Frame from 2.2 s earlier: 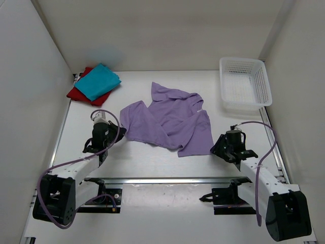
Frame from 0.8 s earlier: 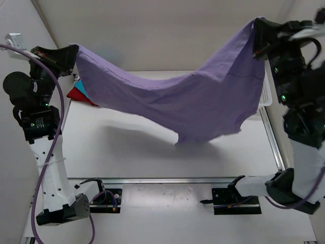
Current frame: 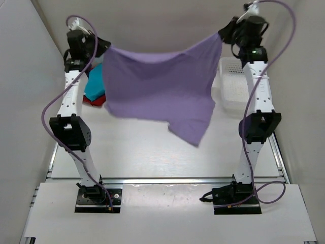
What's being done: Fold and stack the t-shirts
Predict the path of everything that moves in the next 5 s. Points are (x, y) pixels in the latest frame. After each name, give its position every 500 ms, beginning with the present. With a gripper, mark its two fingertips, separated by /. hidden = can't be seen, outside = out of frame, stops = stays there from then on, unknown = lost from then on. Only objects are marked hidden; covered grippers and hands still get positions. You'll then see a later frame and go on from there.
purple t-shirt: (167, 85) (177, 49) (171, 82) (167, 110) (167, 113) (165, 108) (165, 104) stops
robot's left gripper: (109, 43)/(109, 43) (88, 44)/(88, 44) (108, 121)/(108, 121) (107, 140)/(107, 140) (108, 137)/(108, 137) (107, 127)/(107, 127) (106, 120)/(106, 120) (104, 119)/(107, 114) (105, 135)/(109, 129) (109, 127)/(109, 127) (109, 126)/(109, 126)
robot's right gripper: (218, 31)/(220, 32) (233, 18)/(235, 18) (216, 128)/(217, 128) (213, 147)/(214, 147) (219, 145)/(221, 145) (217, 112)/(218, 113) (215, 100)/(216, 100) (212, 94)/(215, 95) (210, 98)/(211, 99) (212, 121)/(218, 125) (216, 120)/(218, 122)

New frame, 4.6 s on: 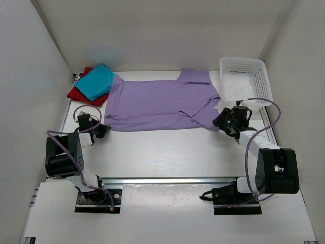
purple t-shirt: (165, 103) (165, 103) (165, 102) (165, 102) (165, 102) (166, 107) (167, 118) stops
robot's left gripper: (109, 127)/(109, 127) (109, 126)/(109, 126) (109, 126)/(109, 126) (109, 123)/(109, 123) (111, 124)/(111, 124) (109, 129)/(109, 129) (104, 144)/(104, 144) (111, 134)/(116, 130) (145, 136)/(146, 136) (143, 137)/(143, 137) (141, 137)/(141, 137)
robot's right gripper: (214, 121)/(219, 125) (217, 120)/(218, 121) (220, 112)/(221, 113) (220, 110)/(225, 113) (221, 125)/(224, 127) (225, 131)/(226, 132) (224, 146)/(226, 149) (210, 130)/(212, 131) (191, 131)/(195, 132) (191, 133)/(196, 134) (190, 130)/(192, 131)

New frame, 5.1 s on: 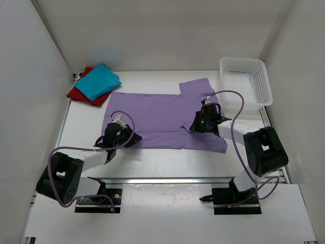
purple t-shirt: (167, 119) (167, 118) (166, 120) (166, 123) (166, 128) stops
robot's left gripper: (141, 137)/(141, 137) (143, 139)/(143, 139) (152, 136)/(152, 136) (139, 149)/(139, 149) (120, 124)/(129, 118) (112, 106)/(115, 103) (106, 100)/(113, 97) (108, 102)/(116, 99) (109, 102)/(111, 101) stops
robot's right gripper: (190, 129)/(191, 129) (184, 112)/(187, 112) (184, 128)/(185, 128) (196, 147)/(197, 147) (192, 137)/(195, 138) (185, 143)/(187, 143) (184, 142)/(186, 142) (184, 140)/(186, 140) (185, 139)/(186, 139) (185, 130)/(187, 131) (197, 91)/(201, 93)

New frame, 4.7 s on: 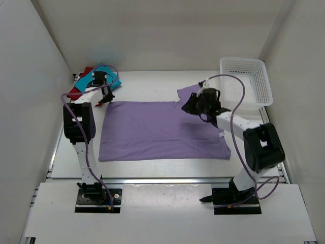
purple t-shirt: (166, 128) (166, 128) (166, 128) (166, 128) (166, 128) (165, 128) (164, 131) (163, 135) stops
robot's left gripper: (109, 101)/(109, 101) (110, 102)/(110, 102) (112, 99)/(112, 99) (113, 99)/(113, 99) (113, 99)/(113, 99) (109, 101)/(109, 101) (106, 103)/(106, 103) (105, 108)/(105, 108) (109, 116)/(111, 114) (109, 115)/(112, 111) (109, 113)/(111, 111)
robot's right gripper: (182, 108)/(185, 108) (197, 85)/(203, 86) (204, 87)/(211, 88) (201, 88)/(208, 89) (203, 86)/(204, 86) (206, 90)/(207, 90) (207, 108)/(209, 108) (216, 116)/(217, 116) (211, 114)/(212, 114) (209, 112)/(210, 113) (207, 112)/(208, 112)

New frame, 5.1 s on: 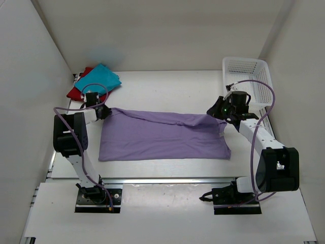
robot's left gripper: (110, 112)/(111, 112) (111, 107)/(111, 107) (104, 107)/(104, 107) (101, 122)/(101, 122) (95, 132)/(96, 131) (132, 122)/(132, 122) (146, 149)/(146, 149) (145, 147)/(145, 147) (144, 145)/(144, 145) (143, 143)/(143, 143) (152, 139)/(152, 139)
robot's right gripper: (207, 112)/(208, 112) (207, 111)/(208, 111) (214, 114)/(215, 114) (218, 133)/(219, 133) (214, 139)/(217, 141) (203, 129)/(205, 129) (194, 128)/(200, 129) (192, 128)/(195, 128) (186, 130)/(187, 130) (180, 149)/(184, 149) (209, 138)/(212, 139)

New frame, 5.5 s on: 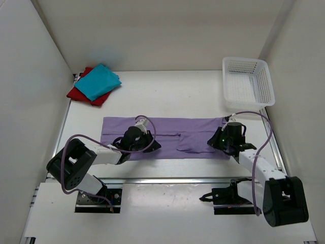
purple t-shirt: (164, 138) (164, 138) (165, 139) (165, 139) (165, 138) (165, 138) (163, 136) (158, 131) (155, 122) (153, 119) (153, 119)
robot's left gripper: (160, 145)/(160, 145) (159, 141)/(159, 141) (154, 132)/(154, 132) (154, 139)/(154, 139) (143, 141)/(143, 141) (144, 137)/(144, 137) (125, 132)/(125, 132) (125, 129)/(125, 128) (129, 138)/(139, 133) (132, 134)/(134, 133) (131, 132)/(133, 131)
robot's right gripper: (208, 142)/(209, 142) (204, 151)/(208, 152) (217, 125)/(221, 128) (219, 124)/(222, 127) (224, 117)/(225, 117) (222, 113)/(224, 114) (203, 131)/(204, 132) (183, 100)/(183, 100) (169, 81)/(170, 82) (154, 73)/(156, 72) (161, 143)/(167, 142)

